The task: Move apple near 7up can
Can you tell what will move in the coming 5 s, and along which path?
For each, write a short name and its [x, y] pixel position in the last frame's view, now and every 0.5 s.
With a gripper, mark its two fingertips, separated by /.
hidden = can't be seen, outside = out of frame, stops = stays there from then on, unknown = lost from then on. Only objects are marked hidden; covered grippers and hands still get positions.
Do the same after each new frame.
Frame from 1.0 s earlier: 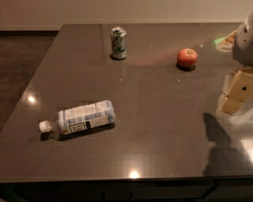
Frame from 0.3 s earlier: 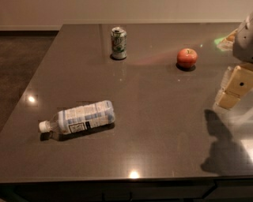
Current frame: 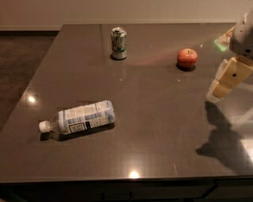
red apple: [187, 58] [187, 58] [187, 58] [187, 58] [187, 58] [187, 58] [187, 58] [183, 57] [179, 52] [165, 47] [150, 46]
robot gripper: [211, 100]/[217, 42] [200, 78]/[215, 32] [191, 64]/[211, 27] [181, 63]/[203, 32] [174, 66]/[196, 38] [172, 66]/[192, 42] [172, 67]/[191, 45] [175, 64]/[184, 52] [172, 59]/[179, 47] [159, 54]/[166, 42] [143, 54]/[150, 41]

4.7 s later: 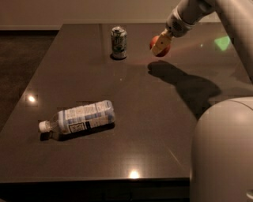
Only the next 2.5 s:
red apple: [160, 46] [145, 47] [136, 50] [132, 54] [133, 56] [133, 56]
robot gripper: [153, 53]/[161, 41] [139, 54]/[145, 41] [130, 57]/[136, 44] [126, 62]/[132, 49] [127, 64]/[133, 51] [127, 65]/[133, 52]

